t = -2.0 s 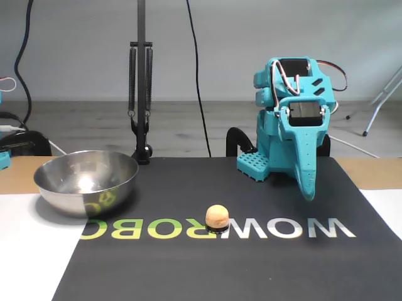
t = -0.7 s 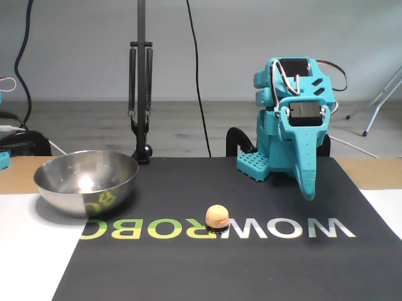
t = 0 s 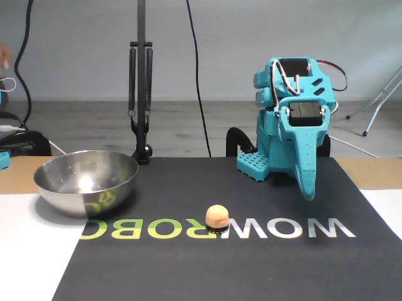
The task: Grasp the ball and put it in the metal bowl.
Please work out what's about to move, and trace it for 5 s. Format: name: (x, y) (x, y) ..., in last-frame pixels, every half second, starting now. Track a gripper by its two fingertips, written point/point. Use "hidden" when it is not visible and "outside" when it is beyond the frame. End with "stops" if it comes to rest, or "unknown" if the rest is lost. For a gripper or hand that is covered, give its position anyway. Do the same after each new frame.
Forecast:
gripper: (310, 196)/(310, 196) (310, 196)/(310, 196) (310, 196)/(310, 196) (309, 197)/(309, 197) (300, 163)/(300, 163) (299, 139)/(299, 139) (298, 167)/(298, 167) (298, 167)/(298, 167) (298, 180)/(298, 180) (289, 190)/(289, 190) (282, 193)/(282, 193)

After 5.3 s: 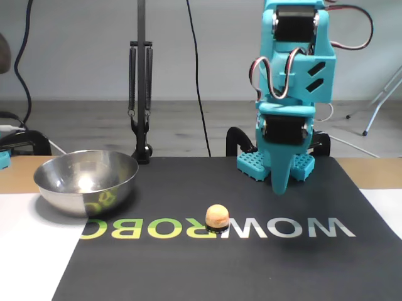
gripper: (282, 194)/(282, 194) (282, 192)/(282, 192) (262, 187)/(262, 187) (241, 184)/(241, 184) (224, 181)/(224, 181) (212, 184)/(212, 184) (212, 186)/(212, 186) (214, 186)/(214, 186) (218, 191)/(218, 191) (222, 200)/(222, 200) (222, 200)/(222, 200)

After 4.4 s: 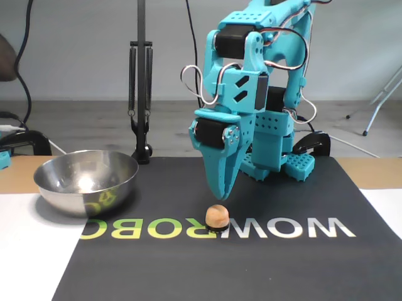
gripper: (223, 200)/(223, 200) (222, 200)/(222, 200) (222, 200)/(222, 200) (220, 199)/(220, 199) (220, 201)/(202, 209) (220, 201)/(202, 209) (220, 207)/(202, 215) (220, 208)/(202, 216) (224, 206)/(206, 215) stops

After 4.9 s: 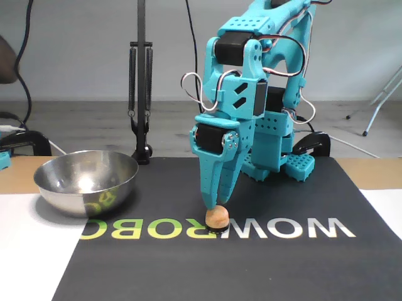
gripper: (224, 205)/(205, 214) (222, 205)/(204, 213) (222, 205)/(204, 213) (222, 202)/(191, 217) (222, 205)/(191, 220) (224, 207)/(193, 222) (226, 208)/(195, 224) (228, 210)/(197, 228) (228, 210)/(198, 229) (228, 210)/(198, 229) (228, 211)/(204, 226)

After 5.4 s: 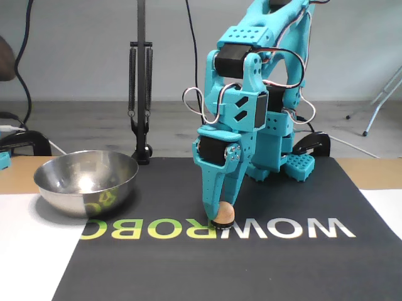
orange ball with black base: (223, 215) (223, 215) (216, 209) (211, 196) (209, 178) (199, 168) (175, 165) (137, 167) (101, 170) (93, 169) (89, 168)
gripper: (228, 212)/(205, 226) (228, 212)/(205, 226) (221, 208)/(198, 219) (217, 193)/(192, 203) (216, 176)/(191, 185) (208, 168)/(180, 175) (192, 165)/(160, 170) (147, 168)/(108, 171) (111, 173)/(70, 174) (99, 170)/(58, 170) (98, 169)/(58, 169)

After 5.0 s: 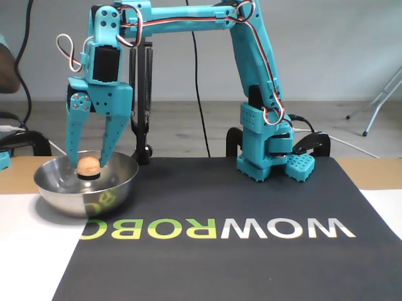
orange ball with black base: (89, 168) (88, 167) (107, 184) (99, 183) (110, 186) stops
gripper: (98, 169)/(58, 169) (98, 168)/(54, 168) (98, 167)/(51, 168) (98, 169)/(77, 169) (108, 166)/(107, 166) (127, 172)/(126, 172) (180, 173)/(179, 173) (262, 173)/(262, 173) (309, 179)/(309, 179) (314, 168)/(314, 168) (316, 161)/(316, 161)

